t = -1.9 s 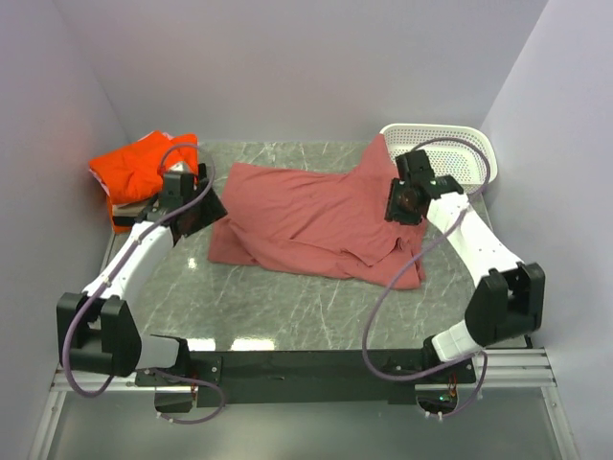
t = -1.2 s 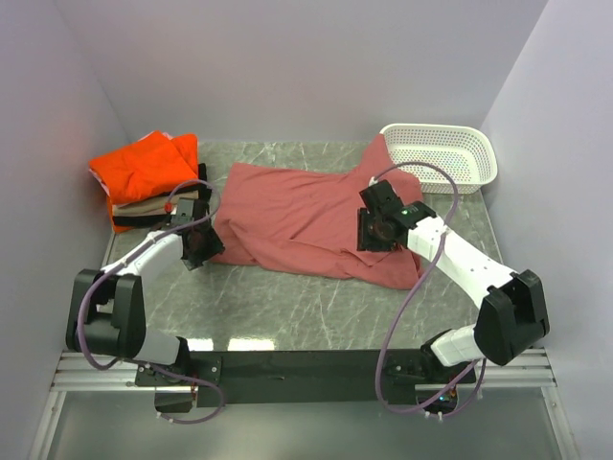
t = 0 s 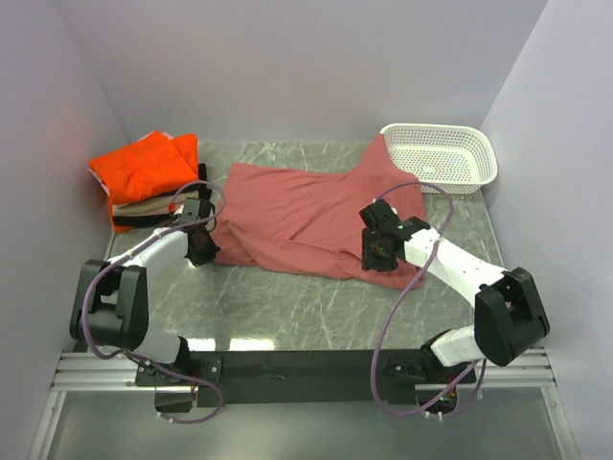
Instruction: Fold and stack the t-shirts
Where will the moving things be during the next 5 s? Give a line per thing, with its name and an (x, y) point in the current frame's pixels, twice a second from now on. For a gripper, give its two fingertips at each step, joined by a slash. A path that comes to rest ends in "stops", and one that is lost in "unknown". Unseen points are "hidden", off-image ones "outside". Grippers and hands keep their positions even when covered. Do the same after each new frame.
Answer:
robot's left gripper: (210, 260)/(210, 260) (201, 252)/(201, 252) (198, 254)/(198, 254) (196, 257)/(210, 250) (259, 248)/(281, 242) (261, 259)/(284, 254) (249, 252)/(274, 244) (235, 260)/(261, 251) (230, 262)/(257, 252) (218, 264)/(244, 252) (209, 264)/(235, 251)
robot's right gripper: (366, 268)/(376, 269) (369, 279)/(379, 279) (375, 278)/(386, 279) (378, 264)/(389, 266) (363, 263)/(373, 264) (364, 263)/(365, 263) (359, 231)/(359, 231) (366, 223)/(375, 223) (373, 234)/(382, 235) (387, 234)/(395, 235) (379, 213)/(387, 214)

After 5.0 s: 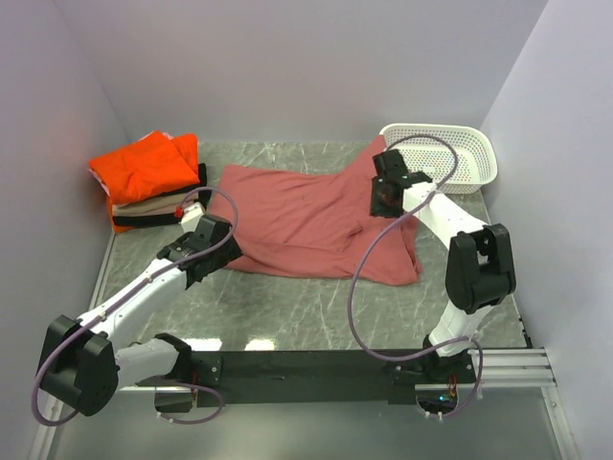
robot's left gripper: (207, 264)/(233, 250) (199, 264)/(225, 249) (199, 250)/(222, 238) (207, 229)/(222, 221) (214, 225)/(218, 223) (217, 227)/(220, 225) (215, 225)/(215, 225) (215, 226)/(215, 226) (211, 227)/(211, 227) (210, 226)/(210, 226) (209, 220)/(229, 211)
robot's right gripper: (376, 215)/(384, 216) (352, 229)/(360, 229) (349, 216)/(356, 217) (365, 227)/(373, 228) (378, 232)/(387, 232) (389, 231)/(398, 232) (398, 247)/(406, 248) (401, 248)/(409, 250) (406, 249)/(406, 249) (416, 245)/(416, 245) (399, 227)/(407, 229)

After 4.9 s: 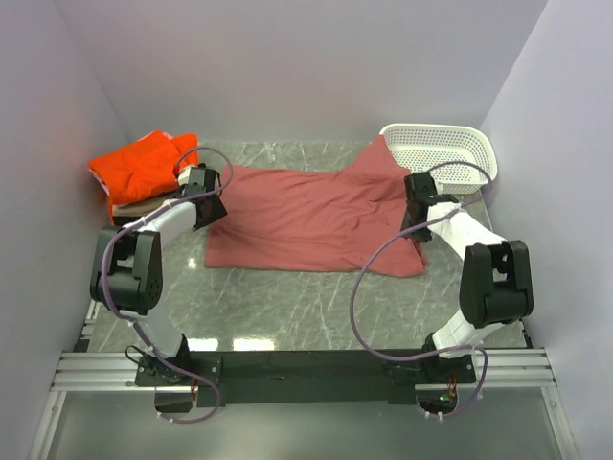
dusty red t-shirt: (320, 215) (320, 215) (320, 215) (320, 215) (320, 215) (319, 215) (318, 218) (311, 220) stops
robot's left gripper: (202, 223)/(219, 215) (258, 239)/(280, 234) (294, 253)/(316, 251) (297, 262)/(318, 259) (295, 264)/(316, 261) (293, 267)/(313, 263) (289, 269)/(311, 264) (275, 263)/(297, 258) (270, 261)/(293, 256) (269, 261)/(292, 256) (265, 259)/(288, 254)
robot's right gripper: (408, 237)/(415, 239) (364, 208)/(372, 209) (348, 223)/(355, 224) (346, 221)/(351, 221) (352, 219)/(352, 219) (352, 212)/(352, 212) (377, 226)/(385, 226) (404, 255)/(414, 257) (391, 277)/(401, 280) (389, 282)/(394, 283) (402, 276)/(402, 276)

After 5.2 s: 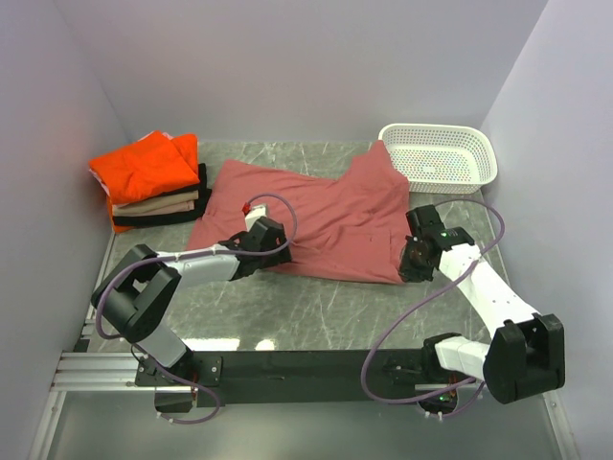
dusty red t-shirt: (308, 218) (308, 221) (308, 224) (307, 224) (306, 232) (309, 248) (312, 260) (312, 262) (310, 267) (310, 275) (312, 282)
robot's left gripper: (265, 259)/(287, 254) (269, 265)/(293, 262) (263, 253)/(291, 249) (241, 254)/(266, 246) (242, 267)/(266, 256) (240, 287)/(264, 274) (234, 304)/(262, 290) (239, 284)/(268, 273) (236, 293)/(264, 281) (242, 311)/(271, 299) (233, 320)/(264, 308)
robot's right gripper: (405, 279)/(405, 279) (412, 277)/(421, 279) (364, 258)/(373, 260) (355, 264)/(363, 265) (356, 271)/(363, 272) (366, 290)/(374, 292) (372, 300)/(381, 302) (340, 278)/(348, 279) (328, 290)/(337, 291) (331, 300)/(340, 301) (345, 310)/(354, 310)

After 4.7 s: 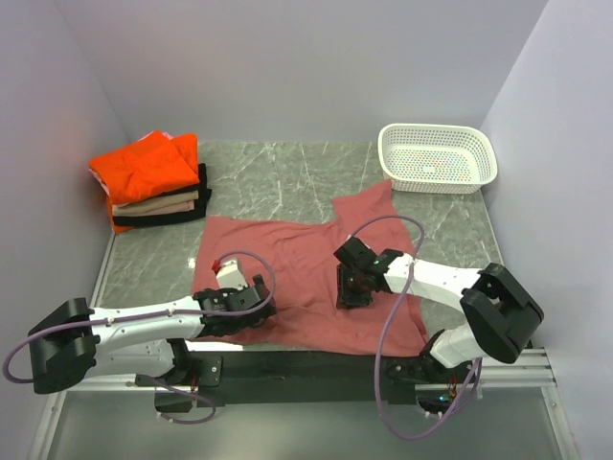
robot's left gripper: (241, 317)/(270, 305) (232, 283)/(263, 268) (196, 229)/(221, 216) (209, 218)/(225, 211) (211, 222)/(225, 215) (209, 224)/(222, 218) (215, 221)/(215, 221) stops
robot's right gripper: (339, 306)/(348, 307) (345, 299)/(359, 299) (344, 255)/(358, 256) (358, 262)/(373, 264) (368, 258)/(382, 261) (368, 261)/(382, 264) (380, 233)/(394, 236) (383, 200)/(394, 202) (380, 185)/(391, 187) (384, 197)/(394, 198) (387, 195)/(393, 195)

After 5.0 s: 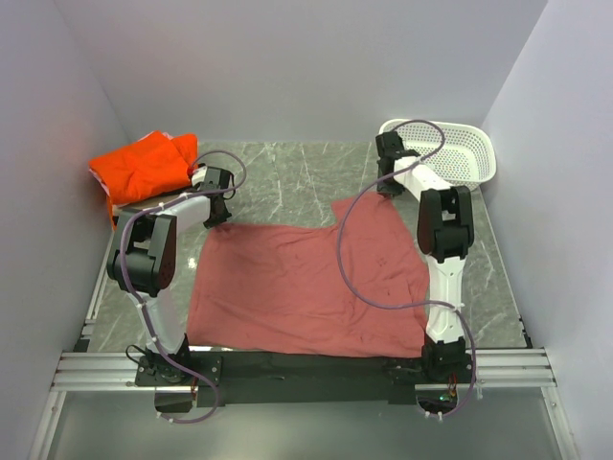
robot's left gripper: (215, 222)/(215, 222) (215, 221)/(215, 221) (215, 218)/(215, 218) (214, 215)/(214, 215) (214, 215)/(214, 215) (208, 215)/(208, 215) (206, 212)/(206, 212) (204, 224)/(204, 224) stops
robot's right gripper: (387, 195)/(393, 195) (387, 197)/(393, 197) (378, 196)/(390, 198) (378, 196)/(391, 199) (389, 199)/(390, 199) (387, 199)/(387, 199) (391, 192)/(391, 192) (391, 222)/(391, 222) (393, 231)/(395, 232) (389, 232)/(402, 236) (395, 234)/(403, 237)

